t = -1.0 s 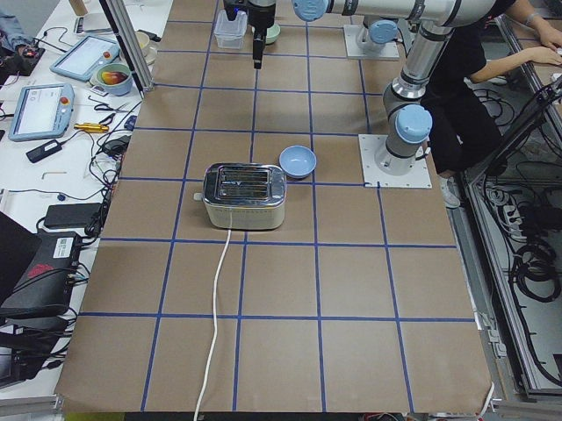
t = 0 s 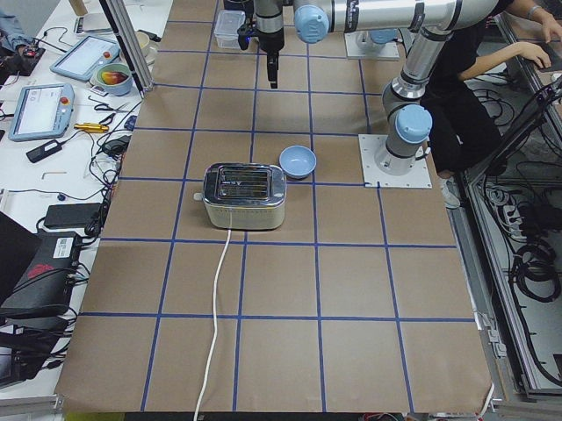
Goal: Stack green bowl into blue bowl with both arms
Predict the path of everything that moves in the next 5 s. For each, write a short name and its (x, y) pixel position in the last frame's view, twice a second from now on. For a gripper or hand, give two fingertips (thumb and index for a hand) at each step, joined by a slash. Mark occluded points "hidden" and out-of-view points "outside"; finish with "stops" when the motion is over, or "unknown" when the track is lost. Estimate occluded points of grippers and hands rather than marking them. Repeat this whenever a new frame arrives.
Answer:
blue bowl: (298, 162) (298, 162) (298, 162) (298, 163) (285, 139) (270, 110) (258, 86) stops
right gripper: (274, 89)/(273, 83) (289, 122)/(287, 118) (300, 149)/(298, 145) (302, 156)/(300, 151) (288, 132)/(287, 128) (272, 102)/(270, 98) (258, 77)/(257, 73) (257, 74)/(257, 70) (256, 71)/(256, 68) (252, 60)/(252, 56) (259, 60)/(259, 56)
human hand on the left: (544, 54)/(551, 64) (532, 54)/(538, 62) (523, 54)/(529, 60) outside outside outside (489, 111)/(482, 121) (476, 116)/(470, 126) (463, 121)/(458, 131) (484, 84)/(480, 94) (483, 71)/(482, 80)
human hand on the right: (548, 41)/(560, 42) (531, 47)/(543, 45) (518, 51)/(530, 47) outside outside outside outside outside (470, 102)/(472, 111) (468, 65)/(472, 73) (470, 61)/(473, 68)

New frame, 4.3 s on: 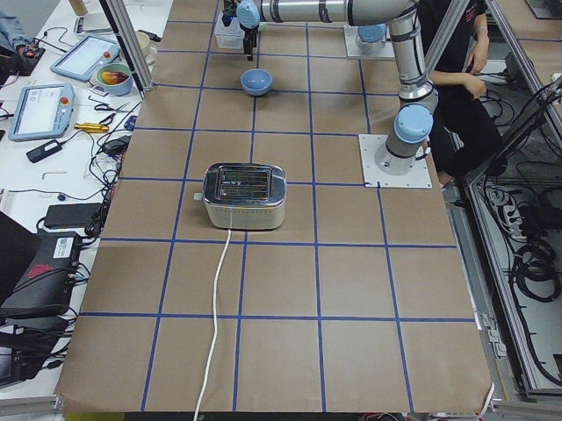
green bowl: hidden hidden hidden (253, 59) (255, 65) (258, 71) (257, 78) stops
left gripper: outside outside outside (255, 55)/(255, 52) (257, 61)/(257, 58) (259, 68)/(259, 64) (257, 64)/(257, 60) (258, 59)/(258, 55) (258, 54)/(258, 51) stops
right gripper: (250, 60)/(249, 56) (257, 60)/(257, 56) (264, 60)/(264, 56) (270, 60)/(270, 55) (263, 62)/(263, 57) (257, 64)/(257, 59) (256, 67)/(256, 63) (256, 66)/(256, 61) (256, 64)/(257, 59) stops
human hand on the left: (485, 88)/(479, 98) (484, 75)/(482, 84) (482, 62)/(484, 70) (481, 51)/(485, 58) (480, 55)/(484, 62) (479, 60)/(482, 65) (479, 60)/(482, 66) (479, 60)/(482, 66) (478, 63)/(481, 69) (474, 80)/(477, 88) (470, 98)/(473, 108)
human hand on the right: (468, 66)/(472, 75) (469, 62)/(472, 69) (470, 58)/(473, 64) (471, 55)/(474, 60) (469, 56)/(470, 62) (466, 58)/(467, 64) (465, 58)/(466, 65) (465, 58)/(466, 65) (465, 60)/(466, 67) (466, 72)/(467, 79) (466, 84)/(467, 91)

